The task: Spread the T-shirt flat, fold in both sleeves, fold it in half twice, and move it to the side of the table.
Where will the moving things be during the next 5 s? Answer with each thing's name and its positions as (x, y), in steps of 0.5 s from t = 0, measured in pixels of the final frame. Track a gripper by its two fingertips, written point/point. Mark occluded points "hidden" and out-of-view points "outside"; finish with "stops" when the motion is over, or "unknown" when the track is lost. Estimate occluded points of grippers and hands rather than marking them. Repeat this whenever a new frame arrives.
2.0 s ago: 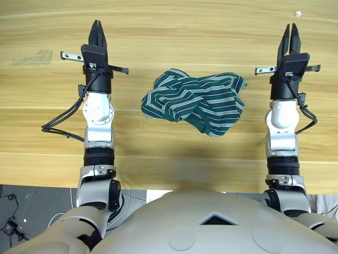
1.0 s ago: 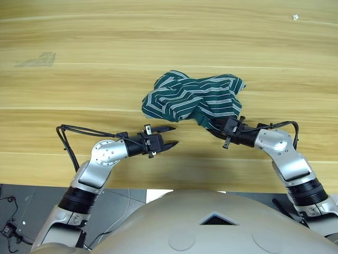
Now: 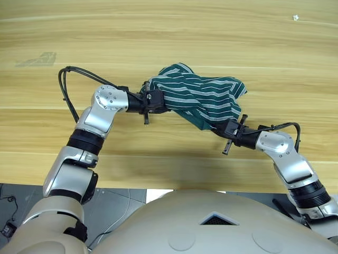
green striped T-shirt: (197, 96) (221, 68) (221, 51) hidden (178, 68) (175, 86) (172, 98) (172, 97) (173, 91) (175, 85) (182, 87)
left gripper: (171, 107)/(171, 110) (170, 88)/(171, 93) (155, 29)/(156, 35) outside (140, 100)/(140, 104) (142, 117)/(143, 125) (149, 116)/(150, 123) (159, 96)/(160, 99) (163, 82)/(163, 84) (168, 75)/(169, 77) (173, 73)/(174, 75)
right gripper: (211, 130)/(212, 126) (259, 42)/(264, 32) (281, 16)/(289, 6) outside (228, 110)/(228, 106) (228, 132)/(228, 123) (223, 146)/(223, 137) (214, 144)/(214, 141) (223, 131)/(223, 129) (212, 117)/(212, 115) (219, 128)/(219, 126)

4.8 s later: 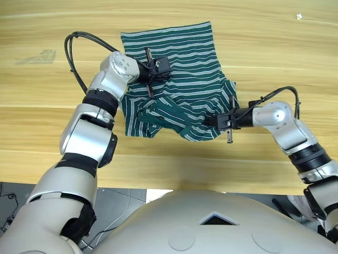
green striped T-shirt: (176, 85) (190, 91) stops
left gripper: (170, 76)/(171, 78) (178, 69)/(179, 71) (186, 22)/(187, 24) (145, 109)/(145, 111) (138, 111)/(138, 113) (131, 113)/(131, 115) (118, 107)/(121, 112) (113, 106)/(118, 112) (121, 108)/(126, 112) (135, 107)/(139, 110) (152, 109)/(156, 113)
right gripper: (204, 123)/(204, 121) (242, 134)/(242, 132) (213, 84)/(214, 81) (196, 59)/(197, 57) (199, 45)/(200, 43) (202, 31)/(203, 28) (198, 49)/(199, 46) (198, 64)/(200, 61) (206, 63)/(208, 60) (216, 62)/(218, 60) (234, 78)/(240, 75)

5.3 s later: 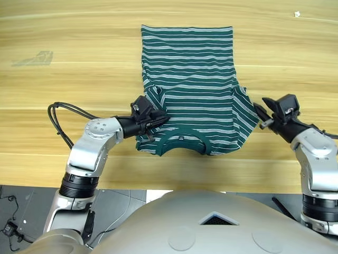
left gripper: (166, 113)/(170, 117) (166, 97)/(171, 103) (163, 96)/(168, 102) (161, 95)/(165, 100) (160, 93)/(164, 98) (158, 108)/(163, 117) (153, 129)/(160, 142) (148, 140)/(157, 155) (154, 129)/(157, 142) (156, 133)/(156, 138) (147, 120)/(147, 124)
right gripper: (253, 103)/(262, 98) (252, 119)/(258, 114) (249, 119)/(254, 115) (215, 126)/(218, 122) (207, 105)/(219, 94) (213, 123)/(225, 102) (215, 147)/(224, 120) (213, 153)/(219, 126) (213, 150)/(216, 138) (221, 143)/(221, 139) (238, 123)/(238, 120)

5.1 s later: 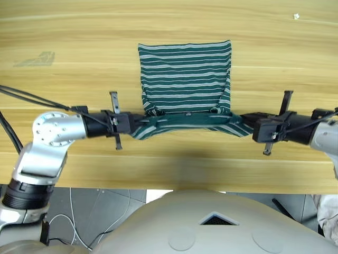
green striped T-shirt: (187, 91) (190, 69) (189, 67) (187, 64) (187, 66) (189, 68) (194, 71) (195, 73) (196, 85) (198, 86) (204, 78)
left gripper: (145, 117)/(145, 121) (154, 51)/(155, 54) (148, 33)/(151, 37) (141, 15)/(148, 20) (149, 51)/(153, 55) (159, 92)/(160, 94) (162, 96)/(163, 98) (174, 94)/(175, 96) (216, 118)/(217, 120) (169, 64)/(170, 66) (159, 78)/(160, 80)
right gripper: (241, 120)/(241, 116) (233, 45)/(233, 42) (238, 25)/(241, 23) (242, 6)/(249, 4) (230, 45)/(235, 43) (220, 88)/(221, 86) (232, 86)/(233, 83) (239, 72)/(241, 70) (245, 60)/(247, 58) (227, 97)/(228, 95) (233, 80)/(234, 78)

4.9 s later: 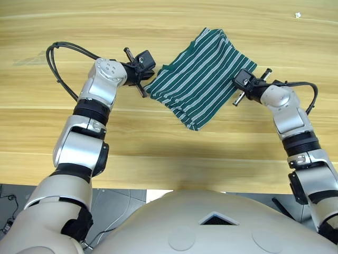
green striped T-shirt: (202, 77) (211, 83) (212, 81) (213, 86) (213, 96) (213, 96) (214, 96) (215, 94) (209, 103) (209, 93) (208, 81)
left gripper: (154, 71)/(155, 74) (178, 103)/(179, 105) (165, 76)/(169, 82) (180, 103)/(186, 119) (191, 124)/(194, 142) (191, 124)/(194, 141) (194, 125)/(196, 139) (196, 133)/(196, 137) (190, 144)/(190, 148) (187, 103)/(187, 106) (185, 68)/(185, 70)
right gripper: (232, 82)/(233, 80) (235, 70)/(236, 68) (236, 52)/(240, 41) (232, 100)/(248, 78) (231, 107)/(256, 71) (221, 147)/(232, 115) (225, 141)/(229, 122) (230, 138)/(230, 134) (234, 140)/(235, 137) (241, 100)/(241, 98) (237, 72)/(237, 69)

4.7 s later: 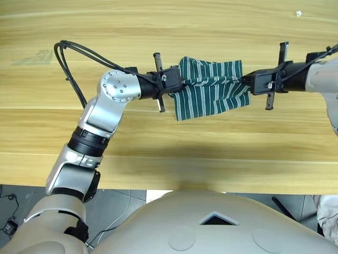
green striped T-shirt: (209, 88) (208, 76) (196, 65) (192, 61) (189, 57) (191, 59) (199, 68) (206, 80) (207, 81) (211, 85) (217, 91)
left gripper: (185, 83)/(185, 86) (184, 57)/(185, 60) (178, 52)/(180, 55) (177, 43)/(179, 45) (177, 35)/(179, 37) (179, 49)/(180, 51) (188, 75)/(188, 77) (195, 70)/(196, 73) (189, 59)/(190, 61) (189, 69)/(190, 71) (185, 61)/(186, 63)
right gripper: (240, 81)/(240, 78) (234, 66)/(234, 63) (234, 52)/(240, 27) (217, 58)/(220, 46) (203, 60)/(204, 58) (209, 57)/(210, 54) (226, 47)/(227, 45) (222, 48)/(224, 46) (207, 86)/(208, 83) (222, 87)/(224, 85) (244, 62)/(246, 60)

